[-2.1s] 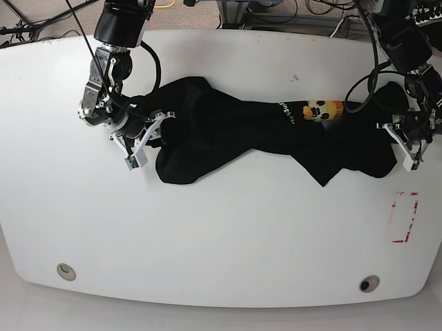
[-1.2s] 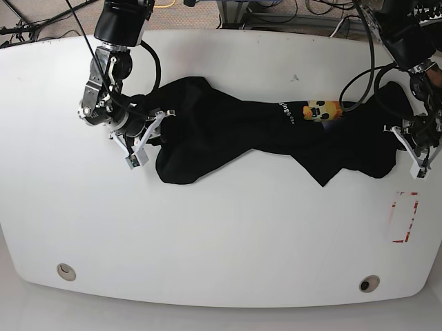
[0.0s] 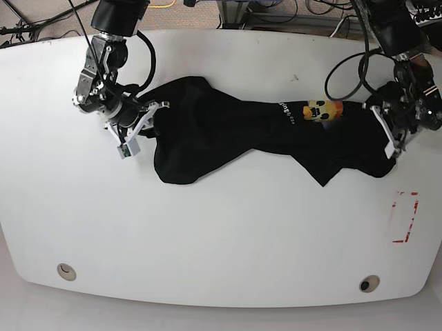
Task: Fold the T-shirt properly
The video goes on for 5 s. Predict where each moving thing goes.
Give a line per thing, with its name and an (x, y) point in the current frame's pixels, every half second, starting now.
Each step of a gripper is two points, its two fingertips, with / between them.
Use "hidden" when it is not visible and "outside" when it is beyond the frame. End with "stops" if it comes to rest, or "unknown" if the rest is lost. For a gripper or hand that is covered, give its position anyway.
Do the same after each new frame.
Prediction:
black printed T-shirt: (274, 131) (274, 130) (274, 130) (275, 130) (275, 130) (276, 129) (276, 129) (268, 130) (261, 134) (255, 154) (248, 205)
robot's left gripper: (379, 130)/(378, 130) (380, 127)/(379, 127) (384, 132)/(380, 130) (400, 146)/(395, 145) (414, 138)/(400, 136) (421, 132)/(403, 131) (411, 125)/(393, 124) (395, 129)/(394, 129) (377, 158)/(376, 158) (385, 197)/(384, 196) (389, 246)/(387, 246)
robot's right gripper: (164, 133)/(155, 135) (164, 132)/(156, 134) (164, 132)/(156, 134) (164, 132)/(156, 134) (164, 132)/(156, 134) (164, 132)/(156, 134) (163, 132)/(155, 134) (162, 132)/(154, 134) (148, 135)/(147, 136) (129, 159)/(128, 159) (100, 218)/(99, 218)

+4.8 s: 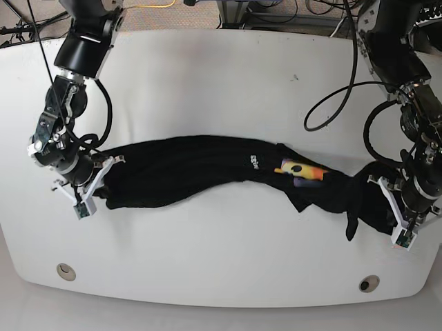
black printed T-shirt: (249, 174) (246, 251) (240, 271) (225, 229) (225, 173) (234, 151) (240, 143) stops
robot's left gripper: (390, 223)/(388, 222) (406, 285)/(404, 285) (429, 325)/(427, 325) (392, 241)/(390, 240) (373, 148)/(371, 147) (383, 122)/(381, 122) (391, 113)/(390, 112) stops
robot's right gripper: (112, 191)/(111, 191) (78, 261)/(77, 262) (37, 305)/(36, 305) (55, 218)/(54, 218) (91, 135)/(90, 135) (103, 106)/(102, 106) (112, 104)/(103, 105) (118, 132)/(81, 138) (143, 184)/(110, 191) (167, 212)/(140, 214) (172, 210)/(145, 211)

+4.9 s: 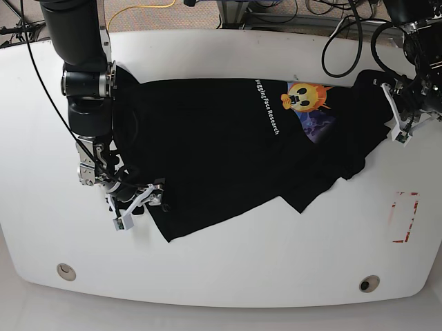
black printed T-shirt: (241, 143) (241, 143) (247, 141) (237, 164) (232, 204) (230, 255) (228, 307) (225, 250) (235, 183) (244, 161) (246, 151)
robot's left gripper: (391, 114)/(390, 114) (391, 114)/(390, 114) (397, 117)/(396, 117) (399, 151)/(397, 150) (402, 222)/(400, 221) (411, 298)/(409, 298) (435, 328)/(434, 328) (404, 265)/(402, 264) (374, 170)/(373, 169) (385, 132)/(384, 131) (389, 122)/(388, 122)
robot's right gripper: (171, 211)/(144, 212) (185, 209)/(161, 210) (177, 205)/(176, 205) (162, 227)/(160, 228) (113, 275)/(112, 275) outside outside (41, 255)/(40, 255) (86, 156)/(84, 156) (105, 108)/(104, 108) (107, 94)/(106, 95)

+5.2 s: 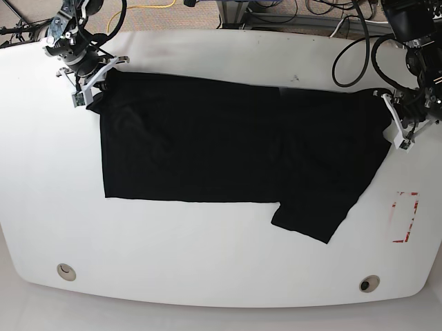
black printed T-shirt: (246, 148) (249, 141) (249, 139) stops
robot's left gripper: (390, 120)/(389, 119) (399, 119)/(398, 118) (414, 123)/(392, 112) outside/(421, 138) (430, 159)/(406, 155) (380, 144)/(356, 129) (390, 122)/(367, 106) (425, 119)/(400, 108) (394, 98)/(369, 88) (384, 99)/(364, 88) (379, 97)/(369, 91)
robot's right gripper: (108, 90)/(106, 91) (112, 81)/(104, 82) (114, 84)/(90, 88) (114, 102)/(87, 107) (111, 133)/(83, 137) (117, 138)/(90, 143) (127, 160)/(101, 165) (121, 136)/(93, 142) (113, 89)/(87, 91) (113, 76)/(89, 78) (109, 72)/(100, 73)

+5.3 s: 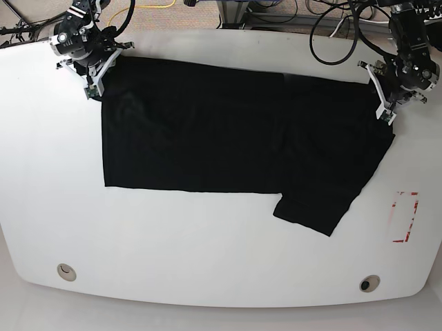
black printed T-shirt: (247, 137) (247, 130) (247, 130) (244, 128) (249, 128) (249, 128) (249, 128) (249, 128) (249, 128) (251, 126) (253, 113)
robot's left gripper: (383, 97)/(373, 92) (389, 93)/(379, 88) (390, 93)/(380, 87) (403, 98)/(381, 85) (413, 108)/(390, 94) (408, 84)/(387, 68) (418, 110)/(400, 101) (402, 122)/(402, 122) (383, 104)/(382, 103) (377, 96)/(377, 96) (387, 77)/(385, 75)
robot's right gripper: (110, 70)/(101, 71) (93, 63)/(84, 66) (91, 64)/(66, 72) (86, 72)/(60, 80) (96, 75)/(71, 83) (95, 75)/(70, 83) (89, 89)/(70, 94) (83, 105)/(76, 106) (117, 82)/(111, 83) (129, 79)/(123, 80) (122, 67)/(116, 69)

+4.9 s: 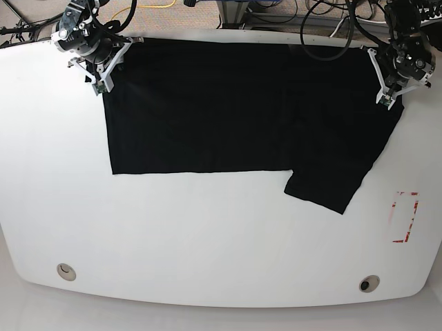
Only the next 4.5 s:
robot's left gripper: (385, 76)/(384, 76) (398, 90)/(385, 83) (414, 133)/(393, 122) (418, 150)/(397, 141) (417, 144)/(396, 134) (416, 145)/(395, 134) (421, 147)/(400, 141) (402, 163)/(379, 160) (380, 172)/(358, 170) (365, 178)/(343, 177)
robot's right gripper: (123, 69)/(117, 70) (117, 72)/(111, 74) (118, 114)/(87, 121) (112, 160)/(82, 164) (116, 165)/(89, 166) (129, 169)/(107, 170) (123, 169)/(122, 169) stops

